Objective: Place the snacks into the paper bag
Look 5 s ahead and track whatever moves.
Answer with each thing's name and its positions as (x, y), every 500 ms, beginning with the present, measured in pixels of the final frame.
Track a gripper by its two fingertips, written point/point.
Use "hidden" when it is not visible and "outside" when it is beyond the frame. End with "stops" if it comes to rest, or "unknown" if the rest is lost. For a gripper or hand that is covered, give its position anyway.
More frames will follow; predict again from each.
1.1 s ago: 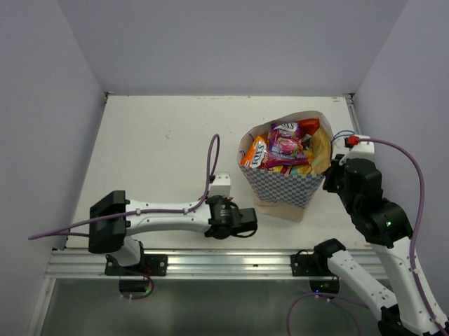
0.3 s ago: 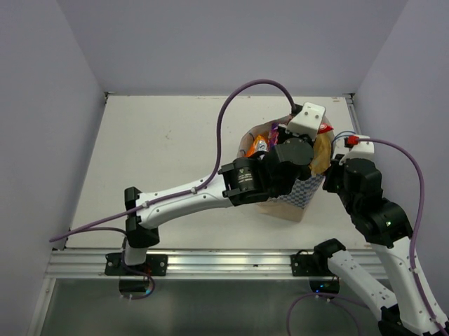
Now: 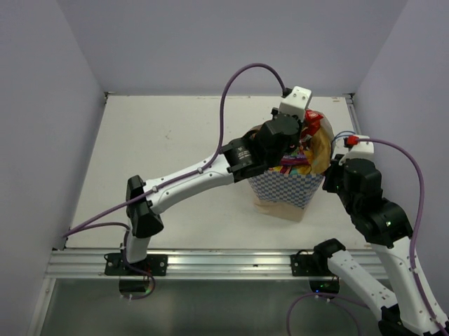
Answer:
blue checkered paper bag: (285, 165) (285, 165) (285, 165) (285, 165) (286, 165) (286, 165) (287, 162) (270, 158) (249, 159) (238, 159) (231, 158)
red snack packet: (309, 124) (317, 134) (316, 139) (313, 139) (312, 139) (310, 140) (313, 138) (297, 133) (272, 135) (257, 131) (247, 130)
purple candy packet: (285, 145) (285, 145) (285, 146) (285, 146) (285, 146) (283, 146) (288, 144) (272, 140) (248, 144) (237, 145) (229, 144)
orange candy packet: hidden (255, 153) hidden (255, 153) (256, 153) (254, 153) (261, 147) (244, 146) (225, 152) (215, 156) (208, 155)
robot's left gripper: (298, 121)/(299, 121) (313, 134)/(314, 135) (293, 123)/(320, 136) (204, 121)/(233, 122) (217, 152)/(243, 156) (240, 156)/(242, 157) (249, 144)/(249, 144) (228, 143)/(228, 143) (214, 149)/(214, 149) (200, 148)/(200, 148) (192, 153)/(192, 153)
robot's right gripper: (326, 170)/(327, 170) (327, 170)/(327, 170) (327, 170)/(327, 170) (327, 170)/(327, 170) (327, 170)/(327, 170) (326, 170)/(327, 170) (324, 165)/(325, 165) (310, 158)/(310, 158) (286, 159)/(287, 159) (264, 160)/(264, 160) (262, 156)/(263, 156)

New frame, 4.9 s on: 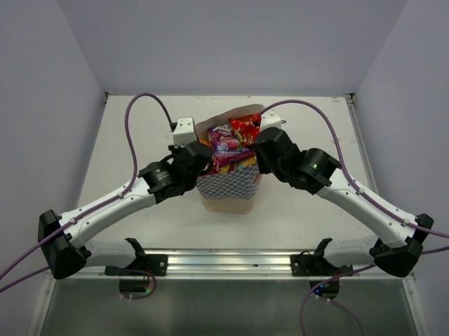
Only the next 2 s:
red snack packet: (246, 129) (253, 132) stops
orange candy packet: (208, 155) (214, 155) (217, 157) (209, 156) (206, 155)
robot's left gripper: (192, 153)/(192, 153) (198, 149)/(198, 149) (194, 142)/(217, 141) (179, 123)/(206, 121) (99, 117)/(130, 101)
robot's right gripper: (262, 156)/(262, 156) (270, 159)/(270, 158) (261, 155)/(282, 149) (274, 143)/(302, 138) (328, 133)/(360, 135)

